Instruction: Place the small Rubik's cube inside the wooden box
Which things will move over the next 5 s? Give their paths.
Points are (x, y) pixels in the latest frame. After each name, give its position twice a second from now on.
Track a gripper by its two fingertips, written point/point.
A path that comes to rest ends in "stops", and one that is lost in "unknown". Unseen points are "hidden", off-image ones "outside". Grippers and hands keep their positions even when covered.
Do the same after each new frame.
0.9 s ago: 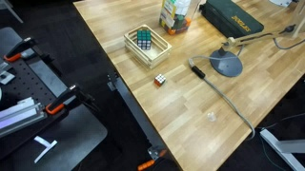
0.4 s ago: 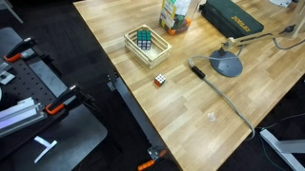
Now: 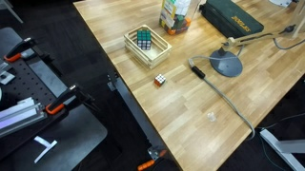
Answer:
black robot gripper: outside outside outside outside outside (129, 31)/(132, 23) (140, 40)/(141, 30) (154, 54)/(155, 43) (156, 55)/(157, 45) (155, 65)/(156, 57) (154, 76)/(155, 69)

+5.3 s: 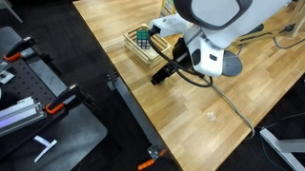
small Rubik's cube: (160, 80) (159, 79) (160, 78) (165, 68) (169, 58) (170, 47) (155, 37) (149, 40) (151, 52) (151, 72) (144, 79)
black robot gripper: (153, 84)/(154, 76) (156, 84)/(156, 77) (159, 83)/(158, 76) (164, 74)/(163, 66) (169, 64)/(168, 56) (170, 53)/(169, 45) (156, 43)/(155, 36) (150, 46)/(150, 39) (152, 58)/(151, 50) (153, 79)/(153, 68) (151, 81)/(153, 66)

